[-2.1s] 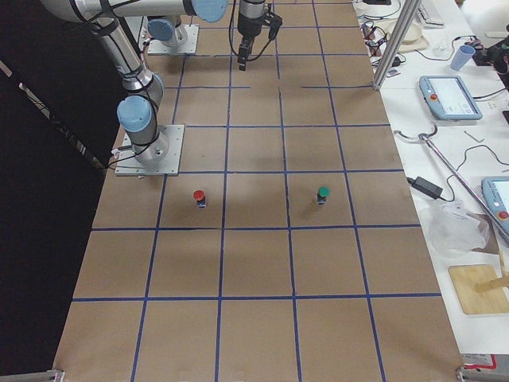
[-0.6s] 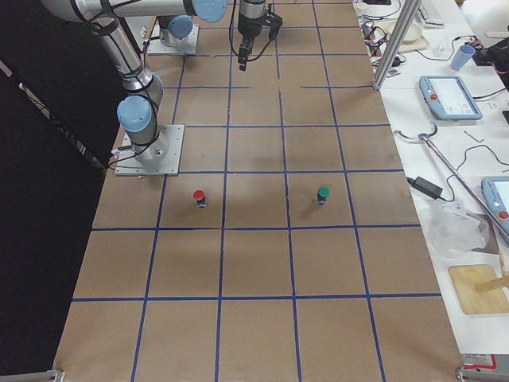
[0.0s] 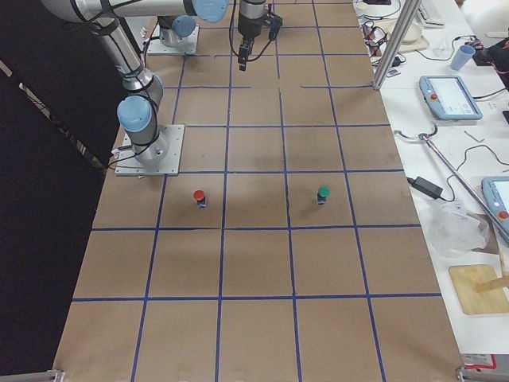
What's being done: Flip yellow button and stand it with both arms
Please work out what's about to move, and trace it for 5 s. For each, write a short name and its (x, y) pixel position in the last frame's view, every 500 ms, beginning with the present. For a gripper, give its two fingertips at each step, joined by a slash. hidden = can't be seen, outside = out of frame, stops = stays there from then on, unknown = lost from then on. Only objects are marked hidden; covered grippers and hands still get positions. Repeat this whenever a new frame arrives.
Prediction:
robot's left gripper: outside (264, 1)/(253, 6) (263, 7)/(251, 12) (263, 8)/(251, 12) (259, 8)/(254, 10) outside/(254, 1) outside outside outside outside outside
robot's right gripper: (248, 55)/(242, 70) (248, 55)/(242, 70) (248, 55)/(242, 70) (248, 56)/(242, 71) (249, 52)/(242, 68) (258, 33)/(243, 49) (261, 18)/(240, 28) (275, 6)/(251, 11) outside outside outside

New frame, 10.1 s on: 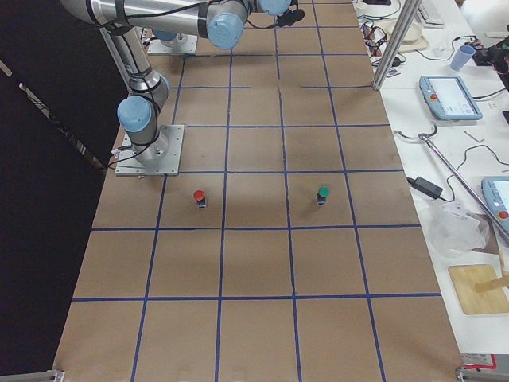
yellow push button: hidden hidden (272, 76) (272, 106) (272, 135) (270, 161) (268, 181) (265, 188) (264, 190) stops
robot's right gripper: outside (288, 31)/(281, 39) (269, 74)/(268, 82) (264, 97)/(270, 104) (268, 136)/(276, 141) (263, 161)/(273, 164) (262, 181)/(272, 184) (260, 188)/(269, 190) (258, 190)/(268, 193) stops

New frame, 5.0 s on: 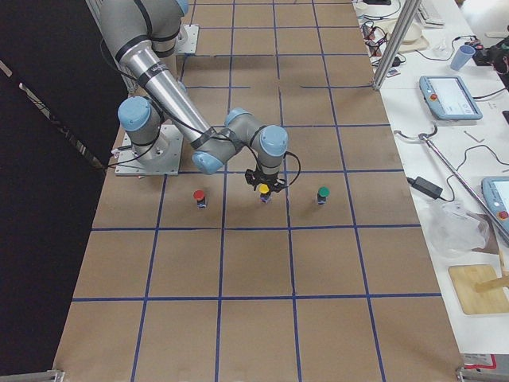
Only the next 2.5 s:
robot's right gripper: (256, 190)/(268, 194) (254, 186)/(273, 193) (253, 173)/(272, 181) (251, 126)/(268, 139) (254, 92)/(268, 107) (258, 65)/(262, 82)

